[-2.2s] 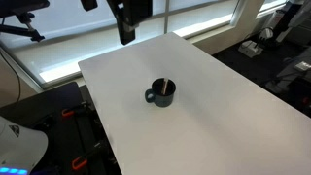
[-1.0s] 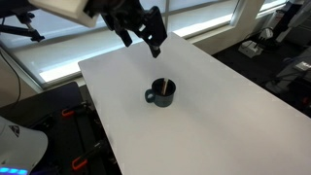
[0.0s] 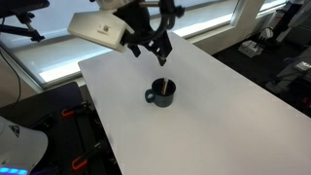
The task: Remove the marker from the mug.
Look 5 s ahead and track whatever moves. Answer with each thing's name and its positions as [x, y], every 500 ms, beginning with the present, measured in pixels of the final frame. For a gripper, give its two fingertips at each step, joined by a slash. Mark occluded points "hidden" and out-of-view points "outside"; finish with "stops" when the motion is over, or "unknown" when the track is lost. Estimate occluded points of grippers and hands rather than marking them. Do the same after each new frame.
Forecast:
gripper: [163, 62]/[139, 55] [168, 63]/[146, 54] [178, 70]/[158, 61] [180, 82]/[161, 73] [178, 86]/[159, 78] [175, 88]/[157, 82] [175, 87]/[155, 80] [175, 87]/[155, 80] [173, 84]/[154, 79] [175, 85]/[157, 79] [177, 86]/[159, 80]

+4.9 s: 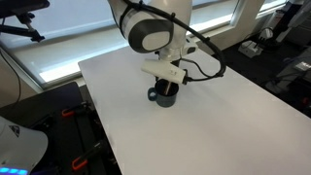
dark teal mug: [165, 93] [165, 93] [167, 93] [167, 94] [169, 95] [169, 95] [169, 95] [169, 95] [171, 95] [175, 93] [175, 93]
orange-capped marker: [167, 90] [168, 90] [169, 90] [169, 90] [168, 91] [169, 91] [169, 91] [169, 91] [169, 91] [173, 91] [174, 90]
gripper: [177, 86]/[159, 80] [177, 86]/[159, 80] [175, 86]/[160, 81] [172, 87]/[160, 83] [171, 87]/[160, 83] [172, 87]/[160, 83] [173, 86]/[161, 82] [172, 85]/[163, 82] [171, 85]/[164, 82] [170, 83]/[167, 82] [175, 83]/[163, 78]

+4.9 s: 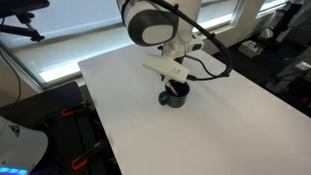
gripper: [173, 84]/[164, 80] [183, 77]/[163, 70] [186, 76]/[166, 70] [186, 78]/[166, 72] [182, 81]/[165, 72] [179, 81]/[161, 73] [183, 80]/[162, 77] [183, 82]/[162, 79] [178, 88]/[158, 87] stops

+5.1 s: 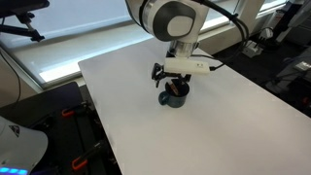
gripper: [178, 88]/[158, 87] [189, 81]/[170, 84] [188, 82]/[169, 86] [183, 83]/[168, 90] [180, 85]/[170, 91] [180, 85]/[170, 91] [180, 84]/[170, 91] [179, 86]/[172, 90] [178, 86]/[171, 90] [174, 89]/[169, 93] [171, 92]/[168, 94]

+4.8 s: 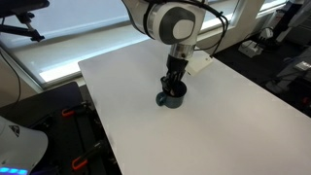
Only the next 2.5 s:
orange-capped marker: [172, 91] [171, 91] [176, 84] [175, 63] [167, 64] [159, 69]
gripper: [172, 91]/[168, 94] [171, 92]/[168, 94] [176, 82]/[173, 84] [176, 59]/[172, 61] [169, 64]/[165, 63] [159, 71]/[156, 71]

